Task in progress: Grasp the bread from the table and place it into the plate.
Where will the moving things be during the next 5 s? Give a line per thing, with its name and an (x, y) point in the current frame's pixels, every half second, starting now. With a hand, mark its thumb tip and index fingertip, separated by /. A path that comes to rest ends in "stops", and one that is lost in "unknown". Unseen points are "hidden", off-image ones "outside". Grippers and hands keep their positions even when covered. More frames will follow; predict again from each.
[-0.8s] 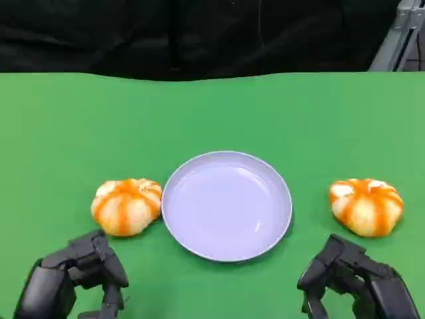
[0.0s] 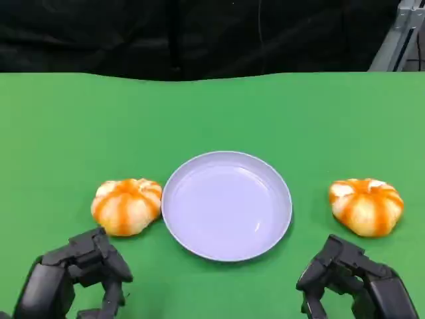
orange-striped bread roll: (127, 207) (127, 207) (127, 206) (128, 204) (122, 187) (124, 165) (177, 153) (222, 176) (240, 192) stops
left robot hand: (114, 284)/(129, 279) (114, 264)/(141, 210) (121, 244)/(141, 180) (131, 226)/(135, 176) (126, 214)/(127, 167) (127, 199)/(126, 152) (173, 186)/(176, 139) (207, 199)/(224, 152) (211, 208)/(234, 161) (200, 205)/(218, 152) (157, 243)/(177, 213)

